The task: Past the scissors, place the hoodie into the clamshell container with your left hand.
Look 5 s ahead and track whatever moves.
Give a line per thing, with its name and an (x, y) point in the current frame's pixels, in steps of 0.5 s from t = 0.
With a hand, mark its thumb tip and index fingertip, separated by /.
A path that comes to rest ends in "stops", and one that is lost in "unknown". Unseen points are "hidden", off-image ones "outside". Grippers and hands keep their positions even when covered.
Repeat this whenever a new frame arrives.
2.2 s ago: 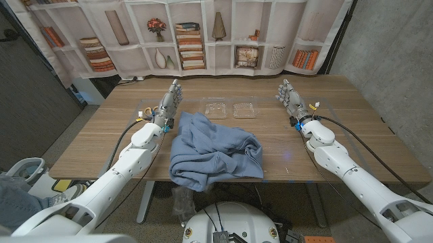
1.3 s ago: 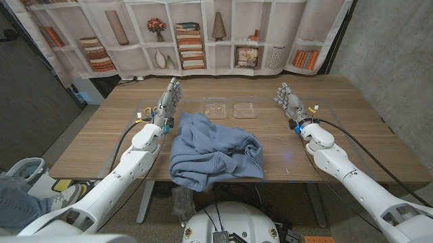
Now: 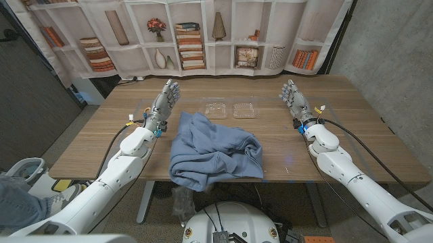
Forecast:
left robot hand: (168, 86)/(170, 80) (165, 87)/(167, 81) (163, 88)/(165, 82) (163, 90)/(166, 84) (164, 90)/(167, 84) (167, 85)/(174, 81) (169, 85)/(176, 81) (171, 87)/(177, 81) (174, 88)/(179, 82) (179, 93)/(184, 83) (185, 98)/(189, 84)

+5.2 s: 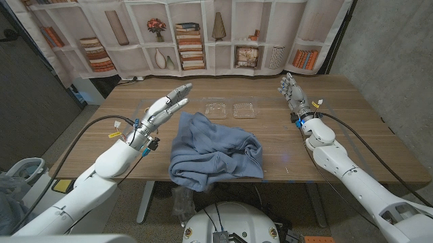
left robot hand: (187, 101)/(191, 85) (196, 107)/(196, 87) (201, 113)/(200, 88) (205, 117)/(203, 91) (209, 122)/(206, 93) (212, 126)/(209, 95) (215, 128)/(210, 95) (219, 130)/(211, 95) (222, 133)/(215, 97) (225, 136)/(219, 99) (226, 140)/(221, 103)

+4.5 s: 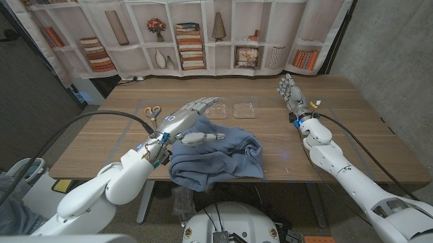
left robot hand: (225, 136)/(219, 99) (226, 140)/(221, 103) (227, 144)/(222, 107) (227, 148)/(223, 111) (229, 152)/(225, 115) (230, 154)/(227, 119) (231, 156)/(227, 121) (232, 157)/(228, 123) (233, 158)/(229, 126) (233, 161)/(230, 128) (235, 162)/(231, 130)

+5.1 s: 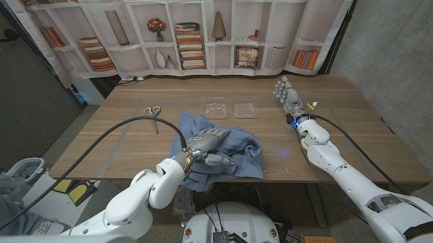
blue hoodie: (213, 153) (213, 153) (213, 153) (213, 153) (212, 153) (212, 153) (211, 152) (209, 151) (207, 150) stops
left robot hand: (235, 163)/(231, 130) (236, 165)/(231, 132) (237, 166)/(231, 134) (237, 167)/(231, 136) (233, 165)/(230, 136) (227, 160)/(229, 137) (222, 157)/(226, 138) (220, 154)/(224, 137) (219, 152)/(221, 136) (217, 151)/(220, 135) (216, 149)/(219, 133)

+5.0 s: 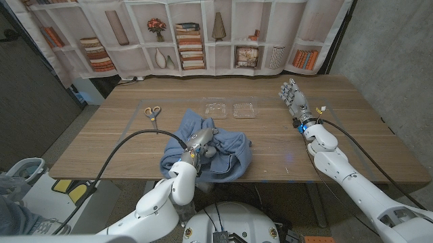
blue hoodie: (205, 149) (206, 149) (206, 149) (208, 148) (207, 146) (206, 143) (206, 138) (205, 133) (204, 128) (203, 124) (201, 119)
left robot hand: (216, 149)/(219, 133) (217, 144)/(220, 127) (217, 139)/(220, 122) (216, 135)/(219, 118) (215, 129)/(218, 111) (215, 122)/(218, 104) (214, 115)/(218, 97) (213, 109)/(217, 90) (211, 104)/(216, 83) (210, 98)/(214, 77) (207, 92)/(211, 72)
right robot hand: (295, 85)/(292, 79) (296, 84)/(292, 78) (296, 83)/(293, 77) (297, 82)/(293, 76) (297, 81)/(294, 74) (298, 81)/(295, 74) (299, 81)/(295, 74) (300, 80)/(296, 73) (299, 79)/(295, 72) stops

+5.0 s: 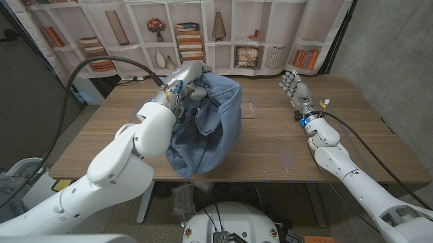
blue hoodie: (201, 119) (201, 111) (200, 104) (195, 97) (193, 92) (190, 85) (190, 79) (192, 73) (197, 69) (202, 66) (208, 68)
left robot hand: (207, 92)/(211, 72) (207, 83)/(211, 61) (204, 76)/(208, 53) (200, 69)/(204, 47) (196, 63)/(201, 41) (193, 57)/(197, 34) (191, 49)/(195, 27) (192, 43)/(196, 22) (198, 40)/(201, 19) (204, 38)/(208, 18) (211, 40)/(215, 21)

